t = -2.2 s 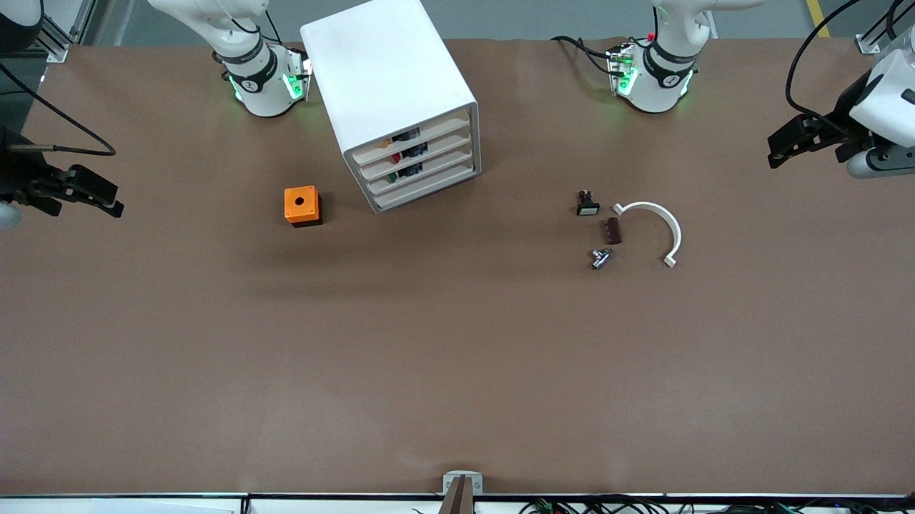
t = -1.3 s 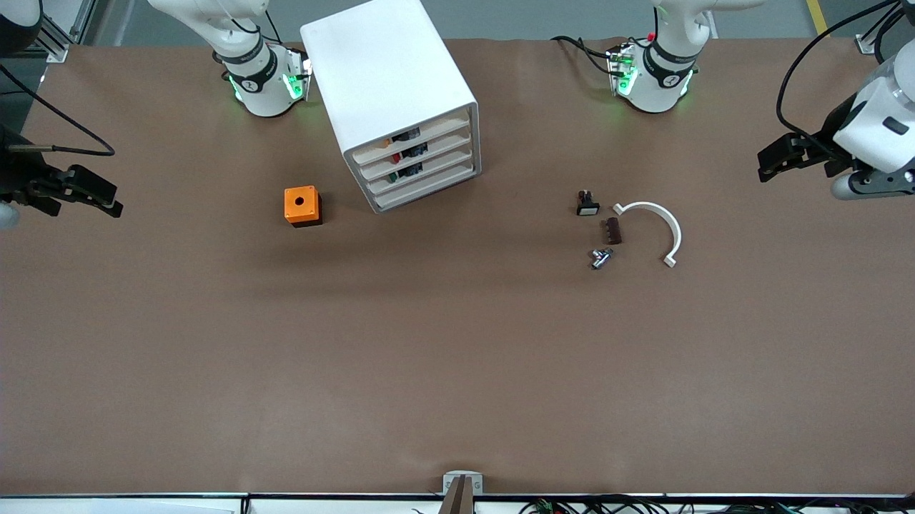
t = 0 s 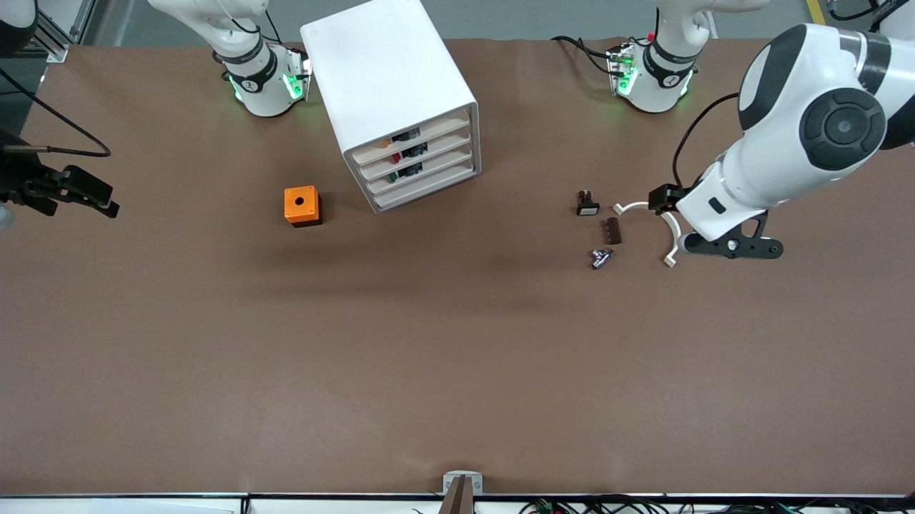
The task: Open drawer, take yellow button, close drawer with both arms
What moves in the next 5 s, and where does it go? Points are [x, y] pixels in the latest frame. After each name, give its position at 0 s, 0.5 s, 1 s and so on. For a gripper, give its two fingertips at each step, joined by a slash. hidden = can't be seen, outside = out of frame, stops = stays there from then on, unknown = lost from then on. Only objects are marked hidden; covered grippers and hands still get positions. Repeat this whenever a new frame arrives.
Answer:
white top drawer: [392, 90] [392, 90] [392, 90] [392, 90] [392, 90] [392, 90] [392, 90] [392, 90] [402, 113] [416, 145] [415, 146]
yellow push button: [400, 137] [400, 137] [400, 137] [400, 137] [400, 137] [400, 137] [400, 137] [400, 137] [411, 156] [426, 182] [425, 183]
robot's left gripper: [659, 210]/[712, 214] [595, 218]/[641, 207] [517, 212]/[553, 185] [475, 198]/[490, 159] [462, 190]/[458, 155] [448, 167]/[436, 139] [439, 153]/[431, 132] [430, 136]/[427, 127] [438, 153]/[436, 148] [455, 186]/[454, 179] [478, 223]/[473, 192]
robot's right gripper: [57, 210]/[114, 212] [56, 212]/[113, 214] [59, 213]/[116, 215] [60, 209]/[117, 211] [61, 210]/[117, 212] [60, 210]/[117, 212] [60, 210]/[117, 212] [60, 210]/[117, 212] [60, 210]/[117, 212] [55, 211]/[112, 213] [98, 197]/[142, 213]

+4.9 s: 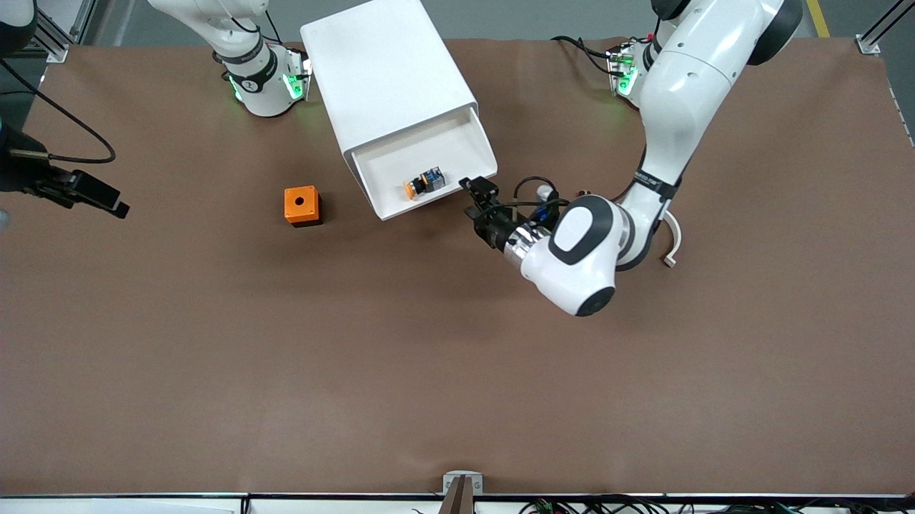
yellow push button: [425, 183] [425, 183] [425, 183] [425, 183] [425, 183] [425, 183] [423, 180] [405, 187] [322, 240] [239, 293] [183, 333]
robot's left gripper: [467, 208]/[462, 182] [533, 260]/[529, 222] [595, 286]/[596, 242] [613, 291]/[623, 247] [612, 290]/[629, 249] [599, 286]/[623, 248] [584, 287]/[616, 256] [559, 285]/[592, 257] [499, 261]/[538, 241] [458, 229]/[498, 214] [429, 199]/[468, 185]
robot's right gripper: [77, 203]/[125, 213] [181, 184]/[216, 215] [319, 166]/[343, 204] [393, 160]/[410, 199] [415, 155]/[431, 192] [424, 153]/[439, 184] [431, 166]/[437, 179] [412, 172]/[420, 184] [314, 217]/[327, 227] [210, 274]/[225, 279] [178, 320]/[192, 322]

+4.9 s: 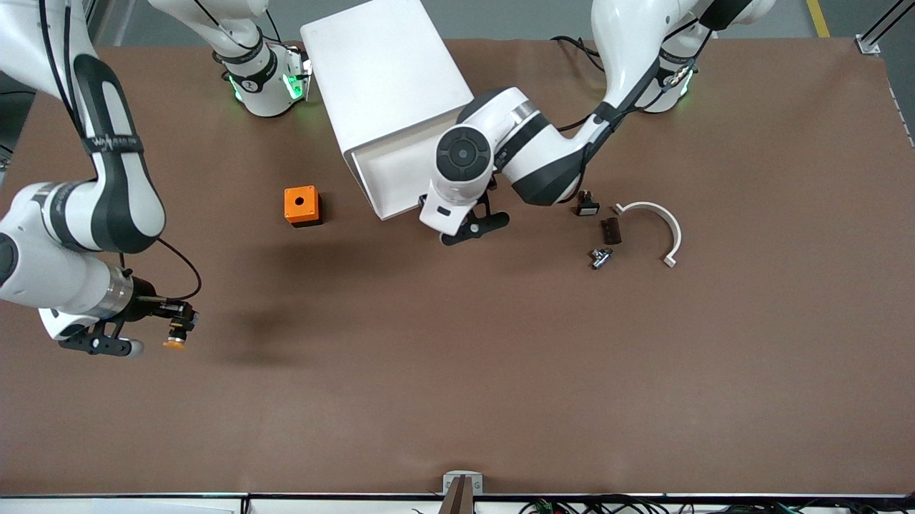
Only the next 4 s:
white top drawer: [415, 146] [398, 106] [392, 90] stops
yellow push button: [177, 333] [199, 335] [210, 334] stops
robot's left gripper: [436, 206]/[475, 192] [412, 175]/[451, 162] [403, 158]/[441, 145] [426, 196]/[464, 180] [541, 275]/[584, 255] [658, 258]/[713, 238] [745, 229]/[806, 215] [756, 175]/[816, 166] [759, 149]/[819, 144]
robot's right gripper: [175, 314]/[190, 316] [197, 321]/[209, 323] [203, 318]/[216, 320] [194, 320]/[220, 323] [158, 331]/[197, 334] [100, 303]/[146, 306] [63, 230]/[117, 230] [52, 207]/[106, 208] [54, 206]/[107, 208]

